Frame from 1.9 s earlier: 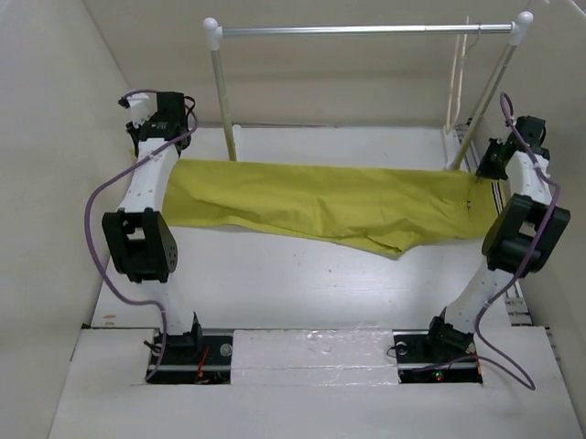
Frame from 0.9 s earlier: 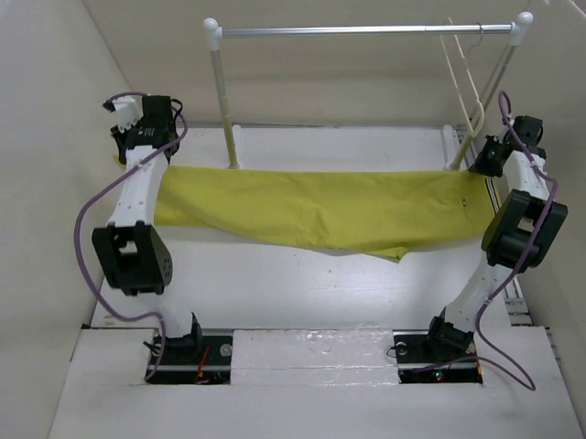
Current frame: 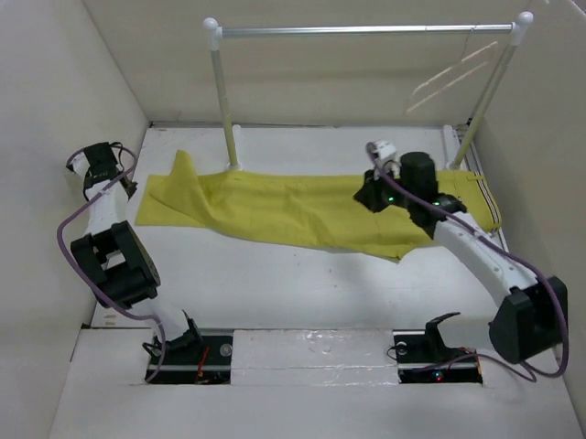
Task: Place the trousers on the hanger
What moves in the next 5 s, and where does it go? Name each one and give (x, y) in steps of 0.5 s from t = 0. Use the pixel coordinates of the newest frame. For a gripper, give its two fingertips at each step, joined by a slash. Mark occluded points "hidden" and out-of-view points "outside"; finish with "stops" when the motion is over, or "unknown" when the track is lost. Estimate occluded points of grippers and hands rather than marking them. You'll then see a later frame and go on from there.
yellow-green trousers: (326, 209) (326, 209) (326, 209) (326, 210) (326, 210) (326, 211) (326, 212) (313, 225) (308, 230) stops
robot's left gripper: (124, 200)/(127, 196) (149, 197)/(155, 190) (154, 195)/(156, 192) (141, 196)/(142, 194) (129, 226)/(133, 220) (133, 237)/(148, 216) (134, 228)/(136, 226) (120, 252)/(121, 250) (139, 208)/(151, 193) (300, 222)/(303, 222) (292, 231)/(294, 231)
robot's right gripper: (354, 197)/(354, 196) (318, 234)/(322, 229) (319, 238)/(322, 234) (317, 241)/(321, 236) (322, 239)/(326, 234) (343, 227)/(353, 217) (365, 233)/(365, 233) (368, 265)/(368, 265) (394, 216)/(412, 214) (461, 230)/(475, 246) (460, 226)/(469, 242)

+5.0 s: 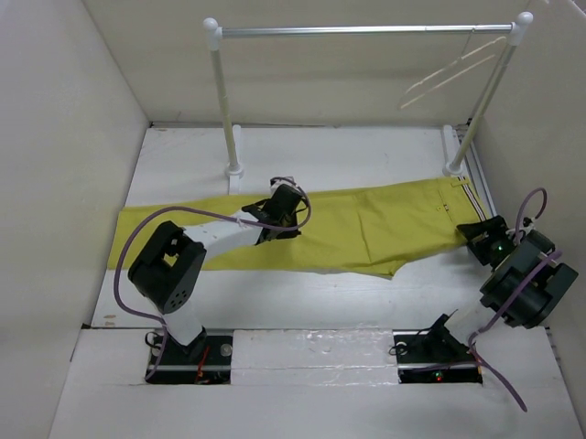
yellow-green trousers: (308, 230) (309, 231) (329, 234) (338, 251) (324, 254) (281, 247) (247, 253) (247, 254) (248, 256) (250, 259) (251, 260)
robot's left gripper: (292, 231)/(294, 231) (282, 242)/(284, 242) (310, 266)/(312, 267) (323, 287)/(325, 287) (340, 300)/(343, 301) (212, 177)/(214, 176) (132, 187)/(137, 179) (207, 208)/(223, 198) (194, 213)/(218, 197) (160, 253)/(177, 230) (203, 212)/(207, 209)
robot's right gripper: (460, 226)/(469, 242) (469, 226)/(469, 226) (496, 170)/(496, 170) (456, 192)/(456, 192) (418, 189)/(418, 189) (270, 168)/(270, 168) (193, 269)/(204, 255) (277, 268)/(281, 263) (319, 285)/(336, 272) (346, 282)/(346, 282) (336, 229)/(336, 229)

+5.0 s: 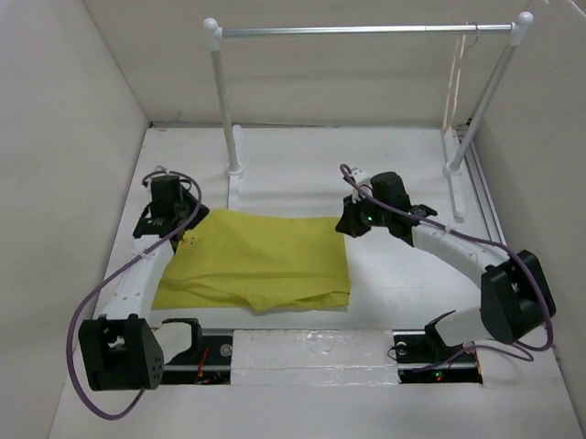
cream plastic hanger: (455, 75) (453, 74) (452, 73) (454, 73) (455, 71) (455, 70) (454, 69) (452, 66) (459, 62) (460, 67) (438, 101)
white clothes rack with metal rail: (364, 101) (364, 101) (364, 101) (364, 101) (364, 101) (364, 101) (364, 101) (364, 101) (367, 109) stops
robot's left gripper: (203, 212)/(207, 209) (224, 247)/(229, 244) (244, 182)/(247, 181) (299, 185)/(306, 186) (287, 209)/(296, 210) (284, 218)/(294, 218) (285, 218)/(294, 218) (283, 219)/(293, 219) (287, 202)/(302, 202) (309, 165)/(325, 166) (325, 164)/(342, 165)
robot's right gripper: (335, 229)/(335, 229) (331, 230)/(331, 230) (339, 137)/(339, 137) (432, 79)/(453, 81) (427, 80)/(441, 88) (409, 78)/(416, 87) (408, 74)/(412, 82) (398, 77)/(400, 80) (399, 89)/(401, 90) (397, 113)/(398, 113) (390, 152)/(391, 152)

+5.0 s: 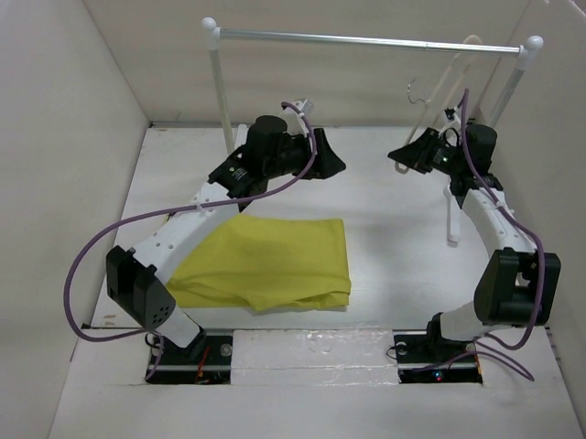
cream plastic hanger: (437, 103) (389, 145) (382, 148) (352, 163) (319, 182) (314, 210) (325, 239) (343, 268) (350, 274) (347, 276) (342, 274)
robot's left gripper: (328, 165)/(345, 166) (362, 167)/(383, 170) (368, 172)/(374, 173) (345, 182)/(347, 182) (307, 209)/(309, 209) (295, 238)/(297, 238) (319, 253)/(321, 252) (339, 281)/(341, 281) (351, 286)/(353, 286) (350, 287)/(352, 286) (344, 287)/(347, 286)
robot's right gripper: (389, 153)/(391, 154) (358, 198)/(359, 198) (351, 204)/(353, 204) (365, 216)/(376, 215) (342, 253)/(353, 251) (338, 262)/(345, 261) (360, 260)/(367, 259) (361, 229)/(363, 229) (357, 245)/(361, 243) (341, 258)/(347, 256) (339, 259)/(339, 259)

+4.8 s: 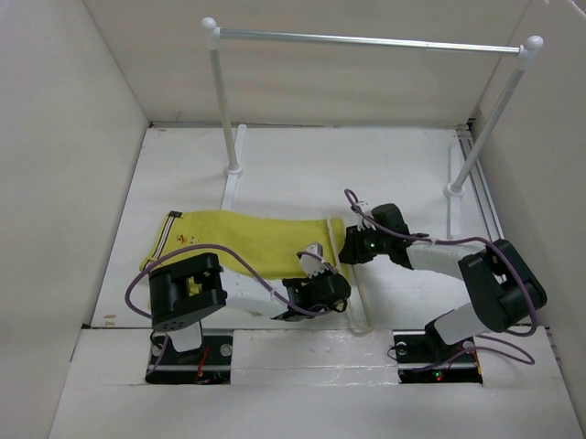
yellow-green trousers: (251, 262) (276, 258) (303, 253) (309, 252) (309, 249) (313, 243) (307, 236) (310, 226) (320, 211) (344, 180) (360, 140)
cream plastic hanger: (346, 276) (335, 269) (313, 264) (308, 260) (314, 247) (320, 227) (314, 217) (318, 214) (328, 196) (344, 151) (359, 109)
robot's left gripper: (347, 288)/(349, 287) (335, 282)/(337, 281) (310, 272)/(312, 271) (305, 267)/(307, 267) (314, 250)/(316, 250) (316, 225)/(319, 225) (309, 219)/(312, 219) (313, 223)/(316, 224) (315, 210)/(323, 212) (299, 176)/(312, 177) (293, 219)/(304, 219)
robot's right gripper: (337, 259)/(341, 258) (362, 236)/(362, 236) (395, 235)/(395, 235) (400, 238)/(400, 238) (387, 231)/(399, 231) (346, 231)/(352, 227) (311, 213)/(321, 215) (297, 208)/(303, 211) (306, 191)/(307, 192) (331, 127)/(331, 130) (345, 83)/(345, 86)

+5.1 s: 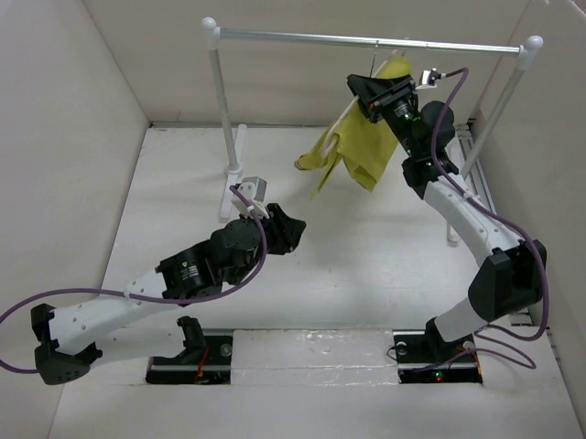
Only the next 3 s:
yellow-green trousers: (361, 129) (377, 125) (379, 132) (377, 129) (374, 131) (385, 133) (375, 128)
cream plastic hanger: (363, 101) (380, 87) (381, 91) (378, 87) (378, 86) (383, 87) (378, 84)
robot's left gripper: (294, 222)/(304, 222) (296, 225)/(304, 225) (294, 226)/(310, 226) (279, 213)/(310, 212) (254, 185)/(286, 174) (240, 225)/(271, 216) (242, 233)/(272, 225)
robot's right gripper: (352, 74)/(352, 77) (370, 62)/(369, 65) (373, 70)/(372, 75) (388, 62)/(386, 79) (399, 95)/(410, 104) (396, 218)/(422, 210) (390, 246)/(414, 239)

